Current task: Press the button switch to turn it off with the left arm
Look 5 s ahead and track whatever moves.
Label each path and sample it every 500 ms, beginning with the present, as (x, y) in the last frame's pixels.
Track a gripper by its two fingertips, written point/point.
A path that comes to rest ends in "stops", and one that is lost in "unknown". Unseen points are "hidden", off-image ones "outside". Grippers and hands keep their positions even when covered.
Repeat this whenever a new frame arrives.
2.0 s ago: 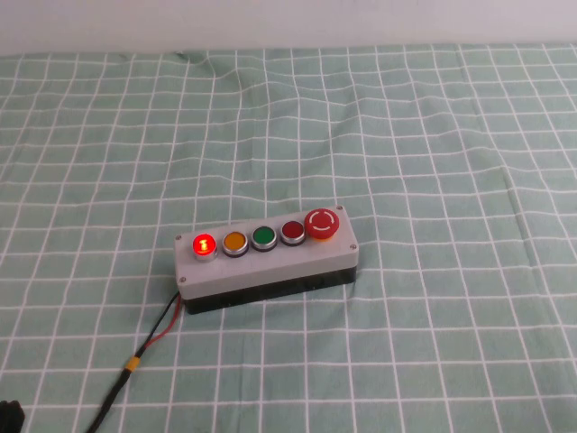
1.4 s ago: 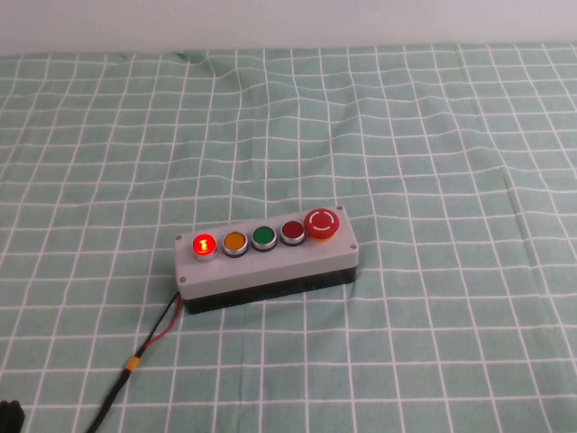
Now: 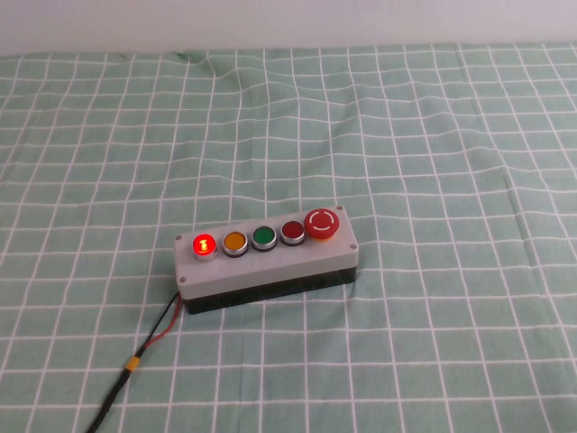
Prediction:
robot's left gripper: outside outside outside outside outside outside (126, 174)/(126, 174) (184, 226)/(184, 226) (192, 218)/(192, 218) (209, 217)/(210, 217) (201, 215)/(201, 215)

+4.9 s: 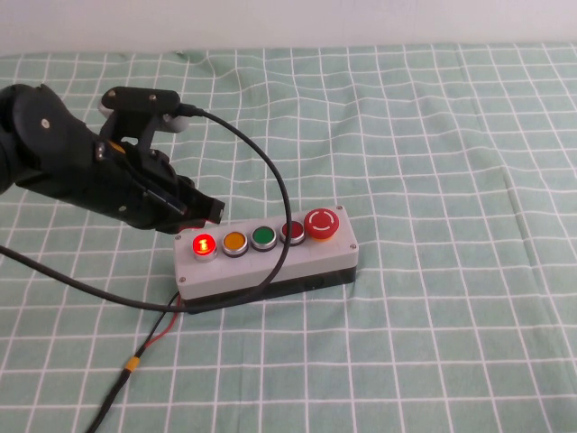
robot's left gripper: (201, 215)/(201, 215) (210, 238)/(210, 238) (210, 177)/(210, 177) (71, 81)/(71, 81) outside outside (35, 428)/(35, 428) (2, 323)/(2, 323) outside (6, 411)/(6, 411) (6, 411)/(6, 411)

